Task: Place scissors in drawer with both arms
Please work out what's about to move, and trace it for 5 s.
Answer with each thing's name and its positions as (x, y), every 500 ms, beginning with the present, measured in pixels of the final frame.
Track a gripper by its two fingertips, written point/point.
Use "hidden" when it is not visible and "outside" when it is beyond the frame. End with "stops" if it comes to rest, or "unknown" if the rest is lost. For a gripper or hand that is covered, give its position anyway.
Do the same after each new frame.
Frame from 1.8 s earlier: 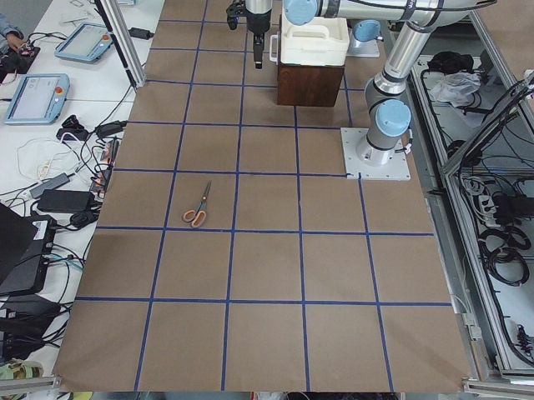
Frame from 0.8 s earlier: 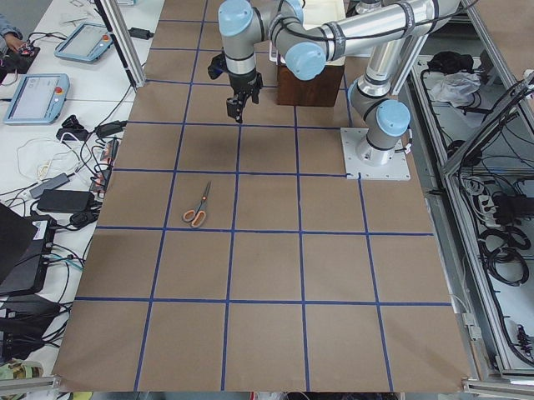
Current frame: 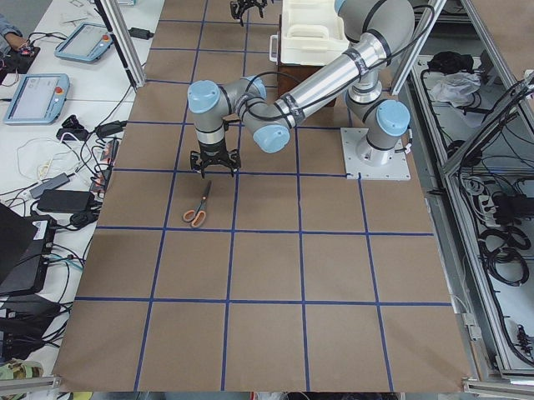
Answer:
orange-handled scissors: (199, 208) (199, 208) (199, 208) (199, 208) (199, 208) (199, 208) (200, 208) (200, 208) (200, 208) (200, 208) (201, 195)
robot's left gripper: (206, 176)/(233, 174) (190, 186)/(215, 191) (189, 193)/(211, 200) (191, 200)/(211, 207) (194, 205)/(212, 209) (196, 205)/(211, 209) (197, 205)/(211, 209) (198, 206)/(211, 209) (201, 207)/(209, 208) (201, 206)/(208, 207) (201, 195)/(209, 197)
robot's right gripper: (244, 27)/(262, 18) (242, 43)/(261, 37) (244, 52)/(263, 46) (249, 53)/(267, 47) (252, 54)/(270, 47) (253, 54)/(271, 47) (255, 55)/(273, 48) (257, 57)/(274, 49) (258, 58)/(275, 50) stops

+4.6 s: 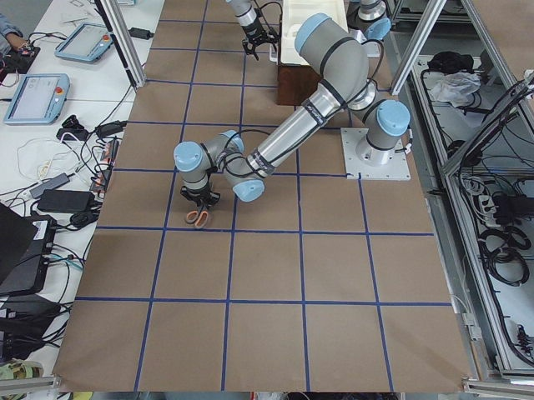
orange-handled scissors: (200, 208) (201, 192) (203, 174) (206, 156) (210, 136) (224, 109) (238, 81) (246, 63) (248, 57) stops
wooden drawer with white handle: (295, 53) (295, 53) (293, 53) (290, 53) (286, 53) (279, 53) (271, 53) (266, 53) (263, 53) stops
robot's left gripper: (201, 205)/(208, 207) (201, 192)/(209, 193) (202, 169)/(211, 170) (205, 152)/(213, 153) (209, 136)/(218, 137) (221, 111)/(230, 112) (236, 82)/(245, 82) (244, 64)/(253, 64) (246, 59)/(255, 59) stops
robot's right gripper: (260, 61)/(277, 53) (260, 61)/(277, 53) (255, 62)/(273, 54) (246, 62)/(264, 55) (241, 62)/(259, 55) (235, 62)/(253, 56) (231, 62)/(249, 55) (226, 61)/(244, 55) (225, 60)/(243, 54) (221, 59)/(239, 54) (220, 59)/(238, 53)

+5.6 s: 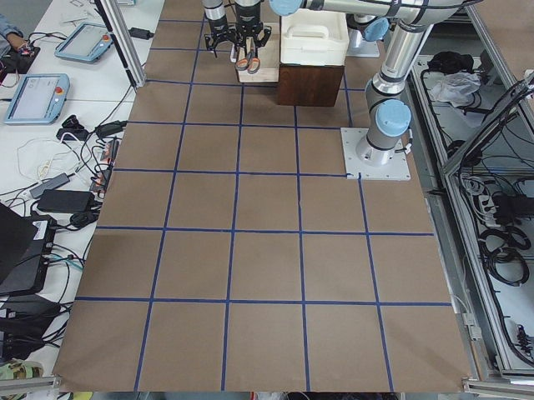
orange-handled scissors: (249, 55) (249, 55) (249, 54) (250, 52) (252, 44) (251, 42) (251, 41) (254, 43) (257, 46) (257, 50) (258, 54)
robot's left gripper: (247, 58)/(256, 58) (247, 58)/(256, 58) (247, 58)/(256, 58) (248, 55)/(257, 55) (250, 47)/(258, 47) (248, 43)/(256, 43) (249, 44)/(256, 44) (253, 47)/(260, 46) (255, 48)/(262, 47) (257, 52)/(263, 51) (255, 55)/(262, 54)
robot's right gripper: (219, 59)/(237, 53) (218, 58)/(236, 53) (218, 48)/(237, 43) (221, 29)/(238, 21) (225, 5)/outside outside outside outside stops

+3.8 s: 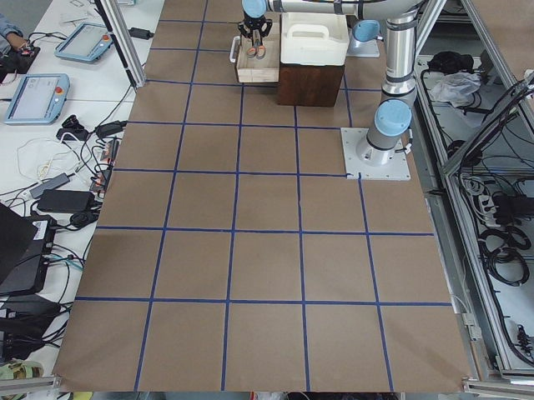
orange-handled scissors: (256, 44) (257, 48) (258, 52) (259, 56) (259, 58) stops
robot's left gripper: (254, 47)/(261, 46) (257, 51)/(264, 50) (255, 53)/(262, 52) (256, 57)/(263, 57) (257, 59)/(264, 58) (253, 58)/(269, 55) (251, 42)/(271, 40) (244, 29)/(265, 23) (244, 40)/(257, 27) (250, 53)/(256, 38) (257, 57)/(259, 41)

